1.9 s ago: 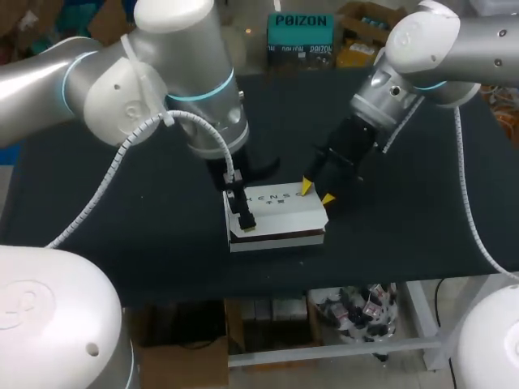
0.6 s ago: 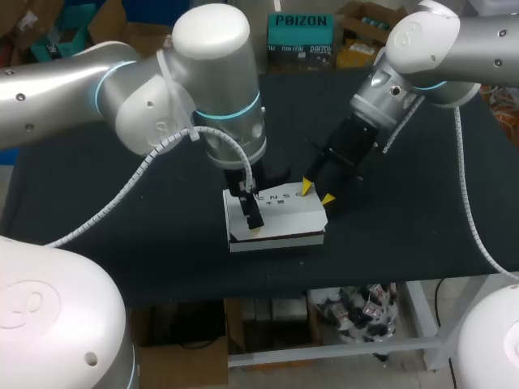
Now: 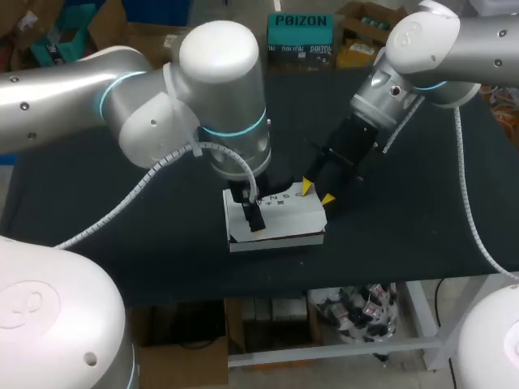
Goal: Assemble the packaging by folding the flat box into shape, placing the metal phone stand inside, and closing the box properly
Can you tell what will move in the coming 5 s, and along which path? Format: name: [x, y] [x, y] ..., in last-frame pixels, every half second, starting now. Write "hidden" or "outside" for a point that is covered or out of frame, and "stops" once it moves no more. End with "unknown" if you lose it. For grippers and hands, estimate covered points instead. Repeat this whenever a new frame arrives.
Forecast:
robot's left gripper: [254, 212] [259, 216] [257, 214] [259, 214] [260, 210] [262, 211] [263, 210] [264, 212] [265, 216] stops

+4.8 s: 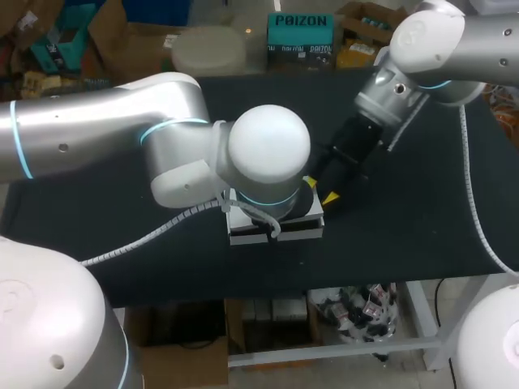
robot's left gripper: [266, 218] [265, 218] [265, 219] [265, 219] [266, 220] [266, 221] [267, 222] [245, 208] [240, 211] [241, 217] [240, 222]
robot's right gripper: [321, 195] [326, 192] [322, 195] [317, 204] [318, 206] [318, 208] [319, 208] [318, 207] [318, 207] [318, 208] [318, 215]

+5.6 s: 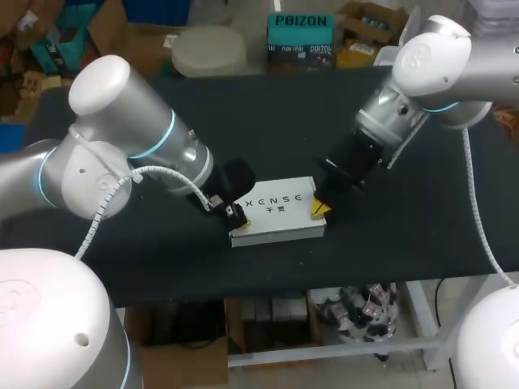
robot's left gripper: [244, 221] [240, 226] [246, 223] [254, 232] [250, 234] [258, 247] [262, 251] [269, 245] [278, 251] [275, 248] [276, 245]
robot's right gripper: [318, 212] [317, 218] [318, 199] [341, 159] [351, 155] [367, 144] [373, 138] [374, 133] [383, 129] stops

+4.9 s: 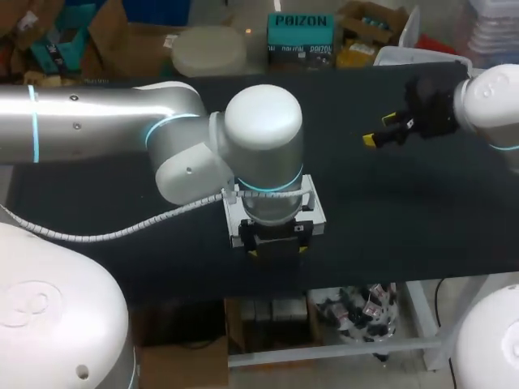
white cardboard box: [274, 210] [273, 209] [268, 191] [262, 172] [257, 152] [257, 137] [256, 125] stops
robot's left gripper: [276, 246] [274, 239] [269, 220] [259, 196] [252, 172] [254, 157] [254, 144] [255, 135] [237, 146] [222, 156] [225, 158]

